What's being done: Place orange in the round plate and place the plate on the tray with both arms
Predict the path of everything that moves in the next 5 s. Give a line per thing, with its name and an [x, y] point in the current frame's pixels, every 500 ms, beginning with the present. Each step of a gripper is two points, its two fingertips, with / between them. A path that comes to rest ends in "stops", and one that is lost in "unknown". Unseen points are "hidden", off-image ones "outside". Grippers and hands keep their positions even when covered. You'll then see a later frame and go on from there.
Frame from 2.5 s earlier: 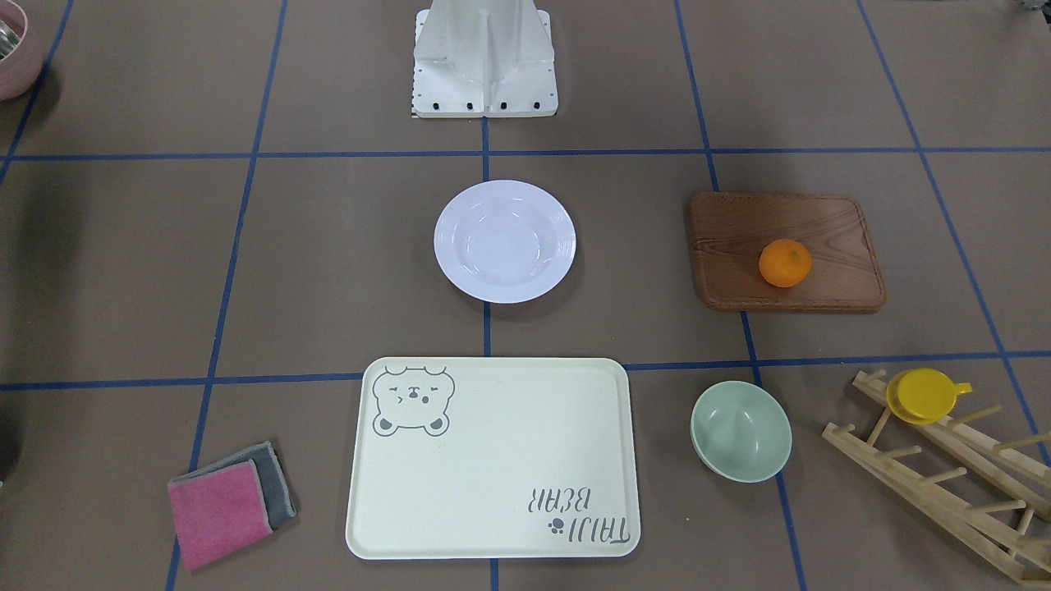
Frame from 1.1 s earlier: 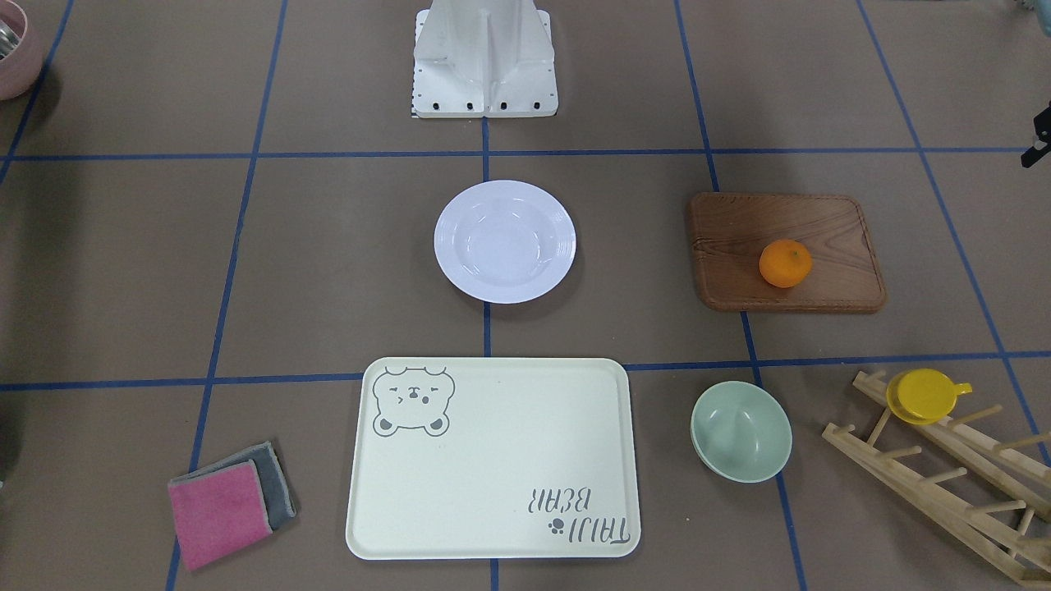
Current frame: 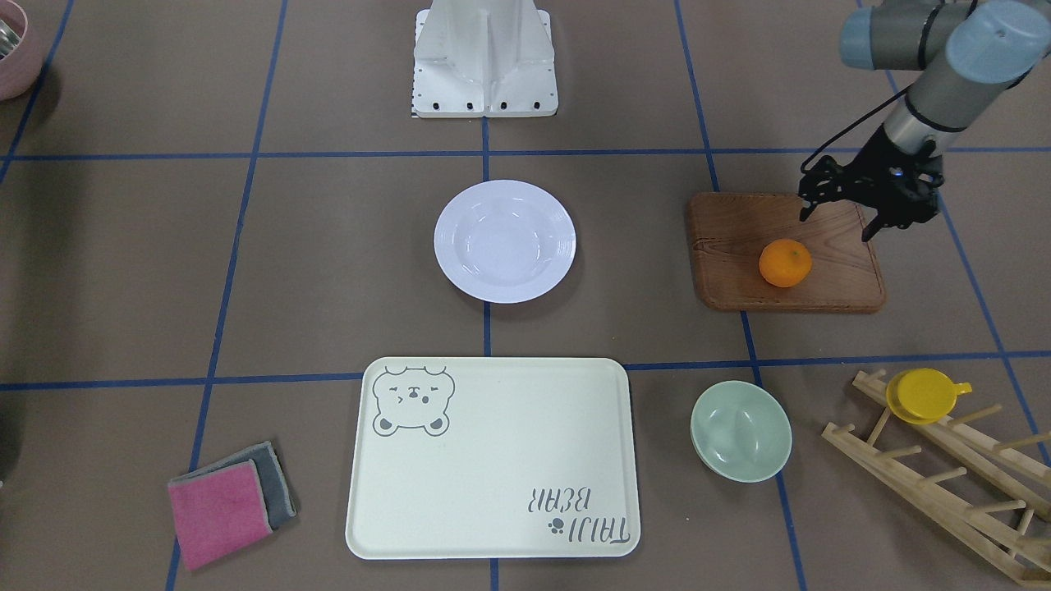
orange: [785, 263] [785, 263] [782, 262] [748, 253] [714, 245] [652, 236] [541, 226] [508, 230] [505, 240] stops
robot's left gripper: [869, 237]/[811, 218] [828, 249]/[772, 232] [816, 265]/[761, 249] [811, 271]/[757, 256] [783, 260]/[740, 246] [641, 232]/[597, 224] [539, 225]/[494, 218] [525, 241]/[482, 235] [531, 244]/[478, 235] [566, 235]/[509, 223] [674, 243]/[611, 224]
robot's right gripper: outside outside outside outside outside outside outside outside outside [69, 238]/[9, 274] [252, 239]/[201, 262]

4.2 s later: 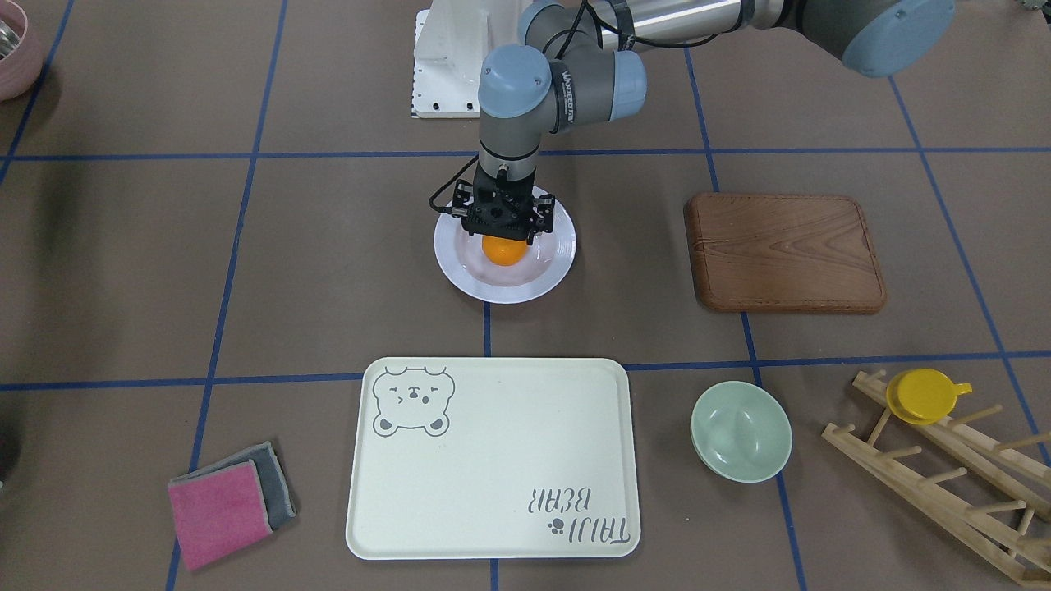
orange: [504, 241] [504, 241] [504, 241] [504, 241] [504, 241] [504, 241] [504, 241] [513, 251] [521, 261] [530, 281] [539, 331]
white round plate: [504, 241] [504, 241] [504, 241] [504, 241] [504, 241] [504, 241] [504, 241] [511, 241] [517, 241] [524, 255] [530, 306]
robot's left gripper: [532, 240]/[478, 229] [615, 235]/[556, 218] [703, 250]/[639, 230] [778, 268]/[713, 247] [822, 274]/[756, 252] stops
robot's right gripper: outside [152, 240]/[97, 271] [315, 228]/[268, 247] [395, 202]/[364, 215] [431, 180]/[413, 195] [440, 211]/[426, 220] [451, 230]/[437, 237] [453, 236]/[443, 241] [456, 233]/[452, 235] [457, 227]/[456, 228] [450, 243]/[449, 244]

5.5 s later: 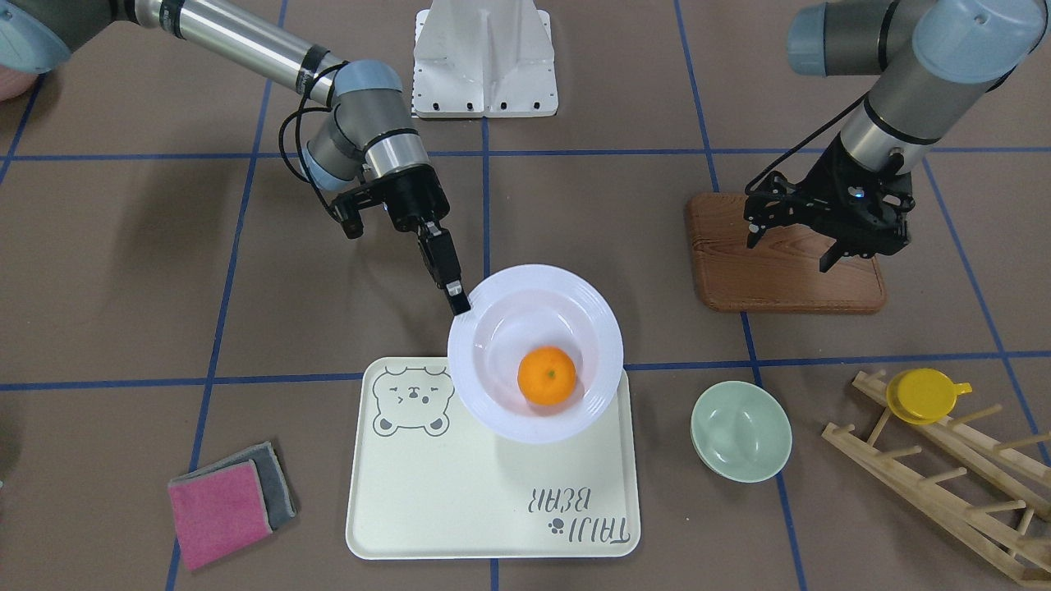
orange: [547, 376] [531, 411] [516, 447] [505, 471] [507, 465] stops
white round plate: [535, 353] [524, 388] [512, 423] [504, 448] stops
robot's left gripper: [821, 268]/[754, 245] [821, 267]/[754, 244] [821, 266]/[753, 243] [821, 266]/[754, 243] [821, 266]/[754, 243] [826, 263]/[758, 241] [844, 262]/[776, 239] [907, 260]/[837, 233] [1014, 249]/[943, 218] outside/[1034, 210] outside/[1045, 210]
robot's right gripper: [463, 312]/[463, 312] [445, 385]/[444, 384] [452, 389]/[451, 389] [450, 381]/[448, 376] [425, 308]/[421, 308] [420, 261]/[389, 268] [354, 284]/[302, 296] [117, 272]/[51, 299] outside outside outside

